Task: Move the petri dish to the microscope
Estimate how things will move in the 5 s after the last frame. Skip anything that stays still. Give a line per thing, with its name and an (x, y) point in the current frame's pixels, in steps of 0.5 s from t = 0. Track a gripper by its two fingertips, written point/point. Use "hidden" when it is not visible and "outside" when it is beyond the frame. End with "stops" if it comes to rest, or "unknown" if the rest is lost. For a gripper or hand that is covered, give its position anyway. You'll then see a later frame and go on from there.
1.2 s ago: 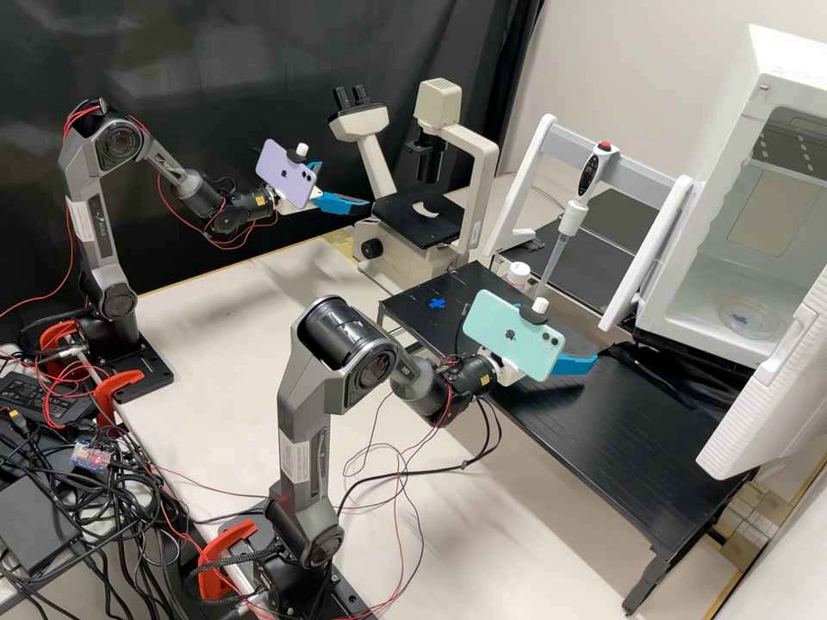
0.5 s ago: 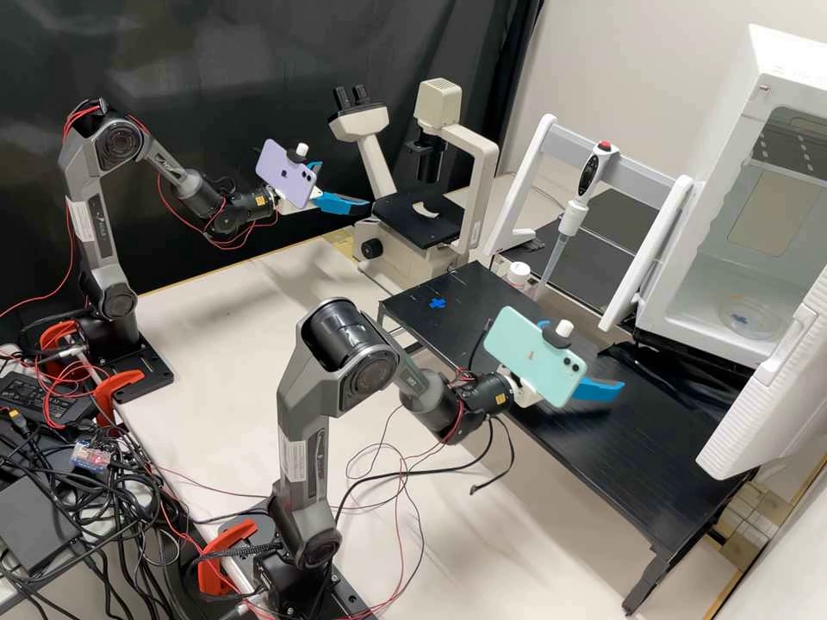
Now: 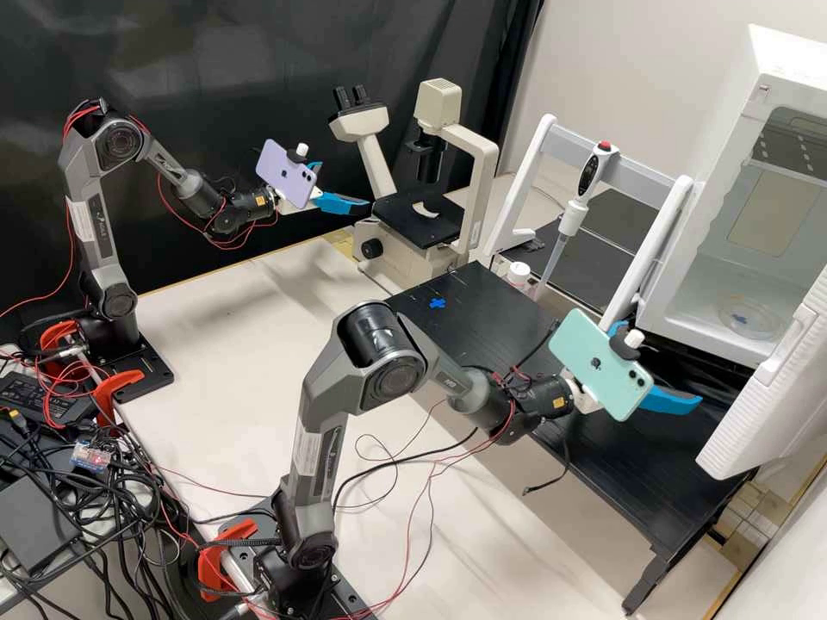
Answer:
clear petri dish: (747, 318) (747, 318) (747, 318) (747, 318) (747, 318) (747, 317) (748, 313) (743, 326) (715, 346) (631, 323) (524, 273)
robot's right gripper: (693, 404)/(627, 332) (763, 380)/(694, 308) (794, 345)/(719, 283) (790, 346)/(714, 290) (773, 326)/(725, 293) (775, 326)/(726, 295) (776, 328)/(728, 297) (775, 346)/(728, 310) (758, 369)/(709, 331) (680, 349)/(630, 310) (532, 273)/(479, 255)

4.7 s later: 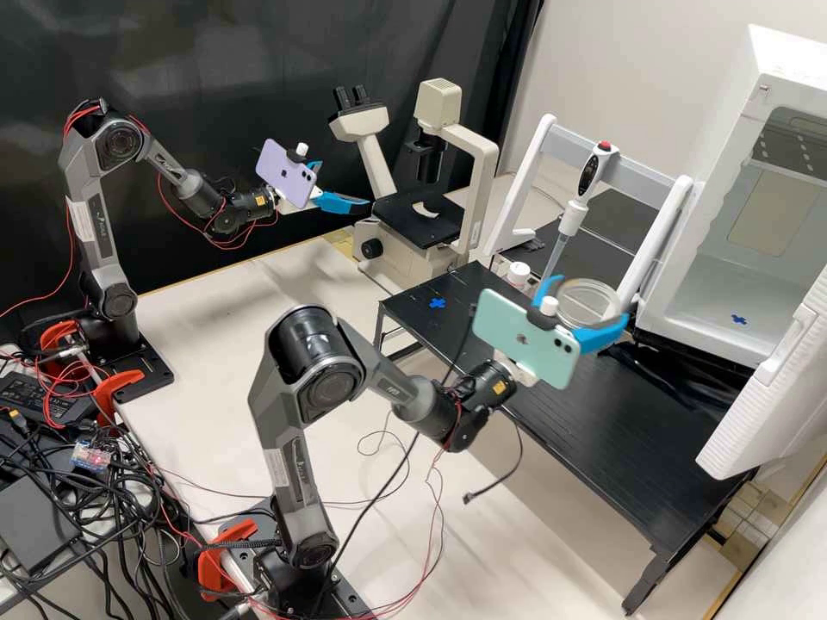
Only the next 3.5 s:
clear petri dish: (585, 304) (483, 252) (426, 223) (419, 214) (414, 206) (409, 201) (427, 205) (434, 208)
robot's right gripper: (615, 319)/(564, 287) (496, 253)/(444, 240) (454, 223)/(406, 218) (445, 229)/(400, 222) (440, 216)/(397, 209) (438, 217)/(397, 209) (471, 228)/(407, 213) (470, 233)/(404, 217)

